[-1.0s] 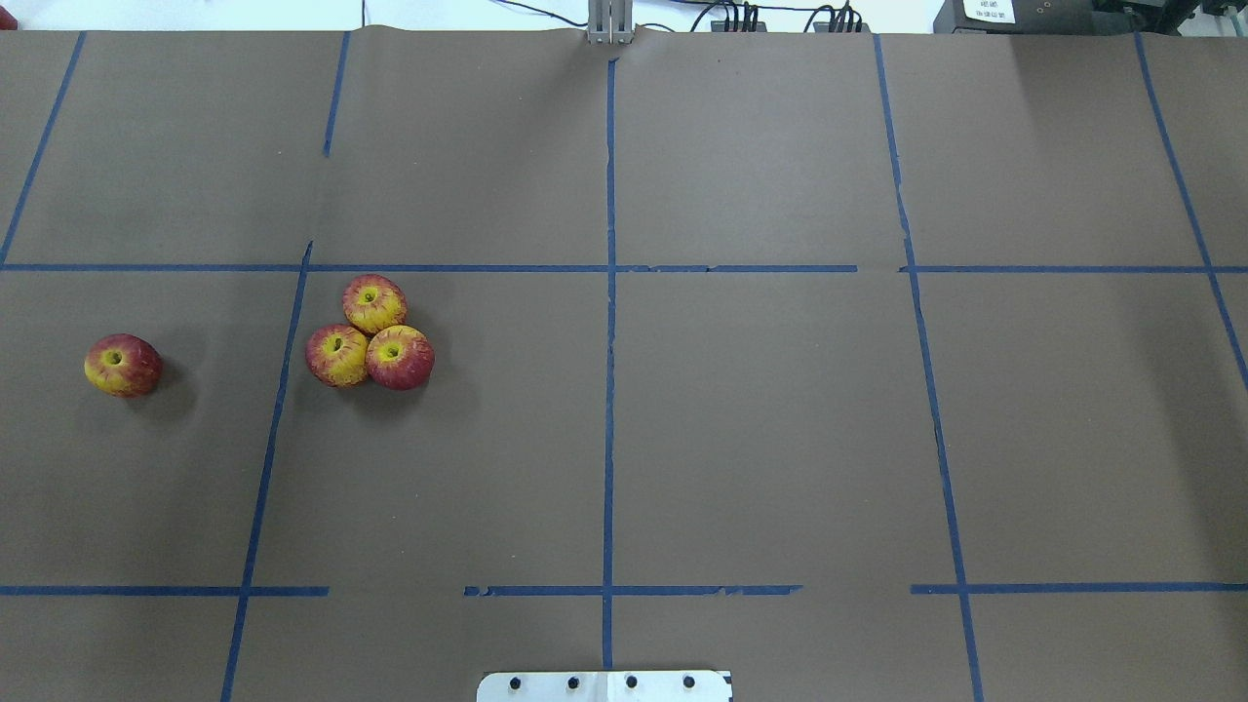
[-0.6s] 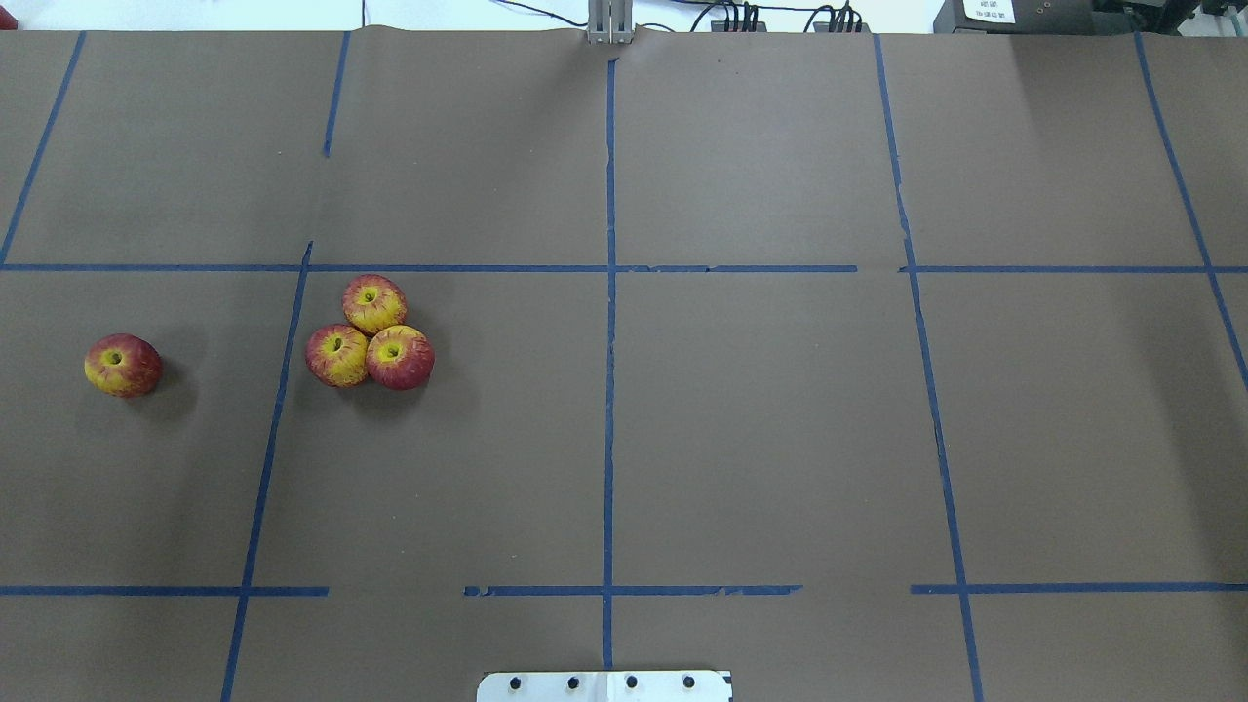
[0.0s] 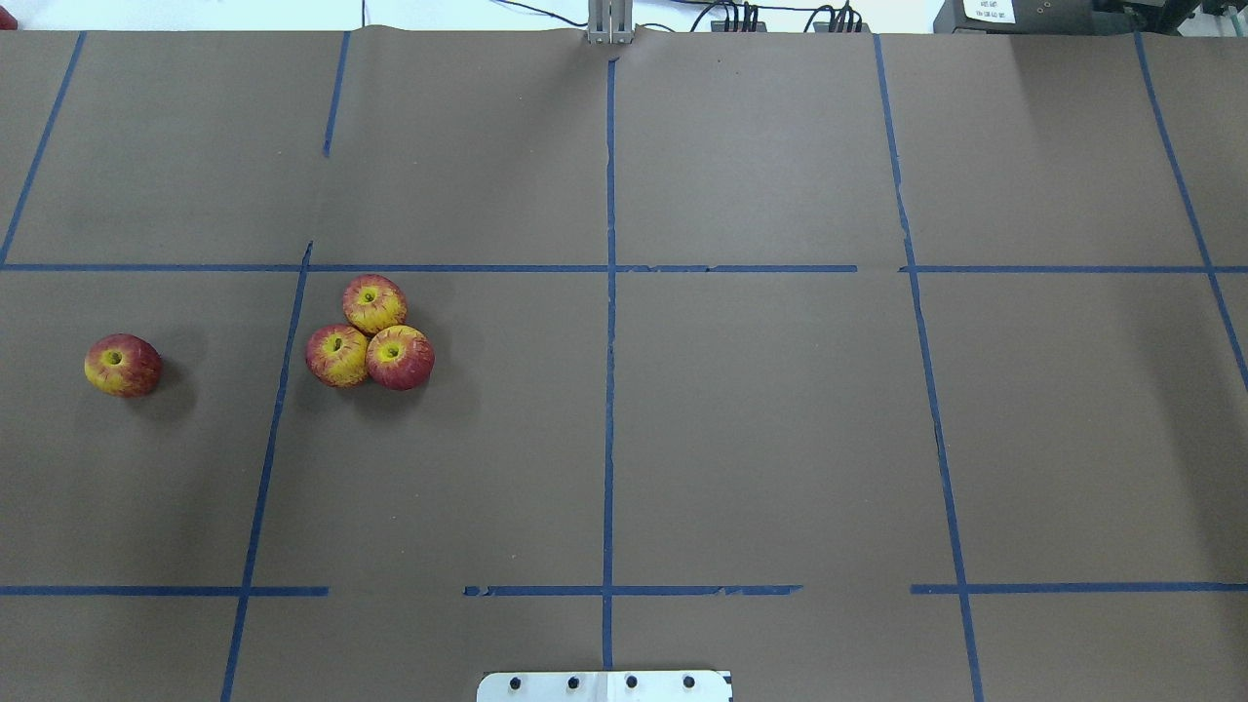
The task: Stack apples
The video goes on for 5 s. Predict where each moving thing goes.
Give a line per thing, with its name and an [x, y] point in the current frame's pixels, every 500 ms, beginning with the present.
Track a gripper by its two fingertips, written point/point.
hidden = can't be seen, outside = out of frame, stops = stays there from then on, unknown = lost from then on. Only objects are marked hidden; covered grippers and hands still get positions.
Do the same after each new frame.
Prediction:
red-yellow apple: [123, 365] [123, 365] [123, 365] [123, 365] [123, 365] [123, 365] [132, 358] [174, 328] [249, 302] [317, 314] [342, 324]
robot's left gripper: outside outside outside/[75, 285] [75, 332]/[152, 329] [77, 339]/[155, 338] [76, 360]/[154, 359] [88, 371]/[155, 372] [131, 343]/[190, 345] [233, 305]/[290, 298] [307, 334]/[363, 326] [324, 338]/[381, 330]

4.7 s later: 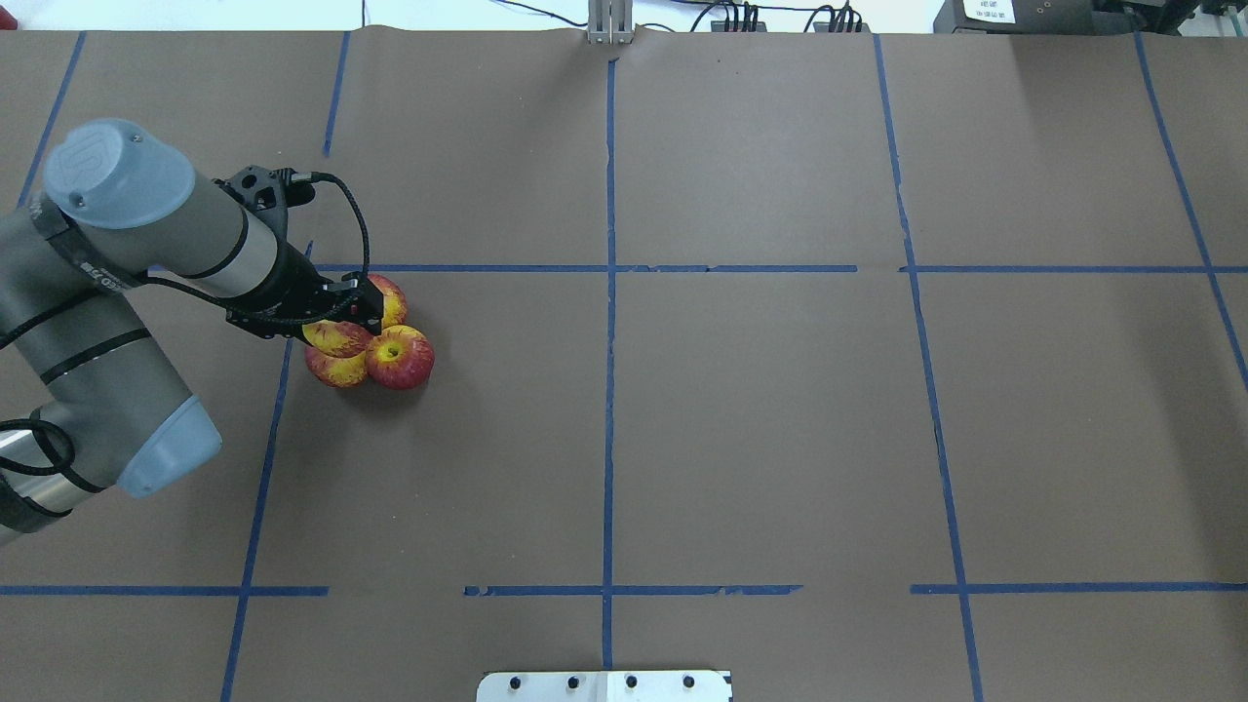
robot's left gripper: [315, 337]/[371, 329] [325, 340]/[382, 332] [322, 337]/[378, 330] [321, 336]/[378, 329] [310, 335]/[383, 325] [250, 279]/[331, 272] [33, 216]/[122, 229] outside outside outside outside

